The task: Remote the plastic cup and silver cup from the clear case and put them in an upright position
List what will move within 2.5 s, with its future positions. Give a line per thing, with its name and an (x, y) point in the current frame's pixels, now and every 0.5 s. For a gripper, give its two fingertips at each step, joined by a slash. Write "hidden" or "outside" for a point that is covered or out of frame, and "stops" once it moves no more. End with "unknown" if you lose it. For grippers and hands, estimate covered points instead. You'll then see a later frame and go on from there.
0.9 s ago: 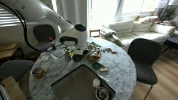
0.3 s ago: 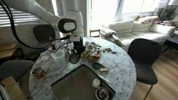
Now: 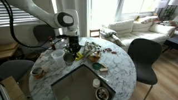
silver cup: (69, 59) (71, 61) (73, 62) stops
gripper: (75, 58)/(76, 58) (76, 60)/(77, 60) (76, 61)/(79, 61) (73, 57)/(82, 55) (72, 46)/(82, 43) (72, 37)/(79, 33)

